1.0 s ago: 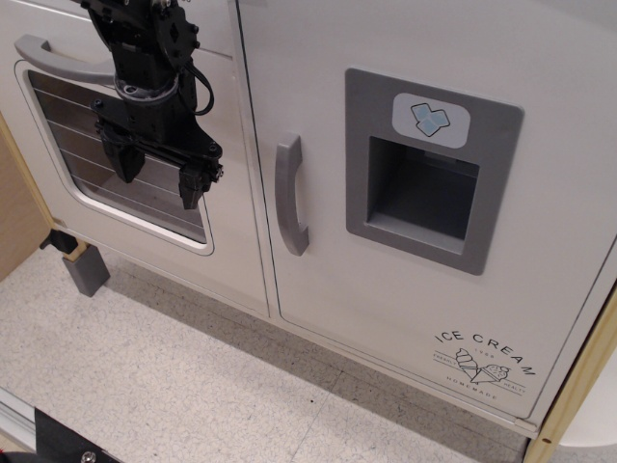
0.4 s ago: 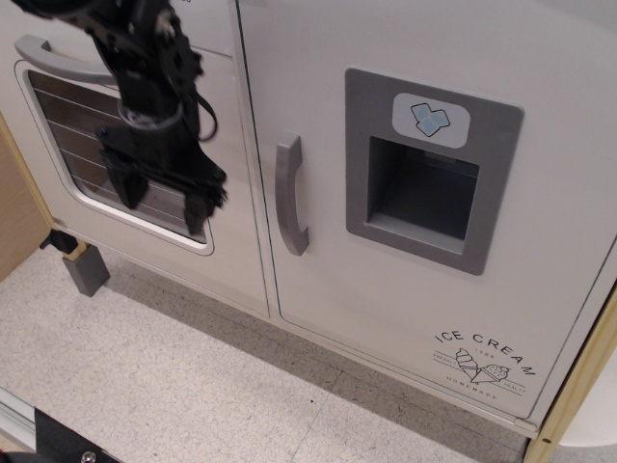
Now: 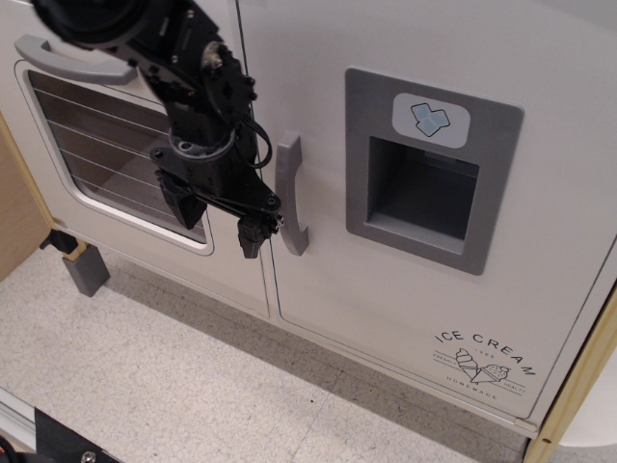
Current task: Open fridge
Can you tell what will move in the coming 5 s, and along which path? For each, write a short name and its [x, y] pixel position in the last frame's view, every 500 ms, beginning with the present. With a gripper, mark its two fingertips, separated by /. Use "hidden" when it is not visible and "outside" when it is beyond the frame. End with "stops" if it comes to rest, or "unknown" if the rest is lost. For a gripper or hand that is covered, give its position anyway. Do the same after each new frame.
white toy fridge door: [422, 189] [422, 189] [422, 189] [421, 190] [416, 193] [404, 202] [400, 205] [406, 200] stops
black robot gripper: [189, 229]/[251, 258] [218, 224]/[279, 250] [255, 190]/[316, 213] [267, 204]/[298, 216] [263, 214]/[286, 224] [249, 249]/[274, 259] [187, 263]/[232, 288] [104, 233]/[169, 252] [76, 159]/[151, 159] [105, 111]/[179, 101] [164, 114]/[236, 104]

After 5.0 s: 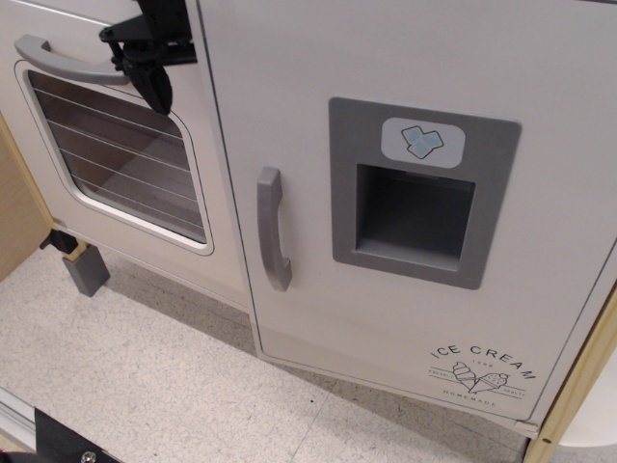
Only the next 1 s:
white toy fridge door: [406, 200] [394, 210] [372, 231]
black robot gripper: [164, 114]/[236, 104] [147, 139]/[223, 132] [137, 133]/[216, 125]

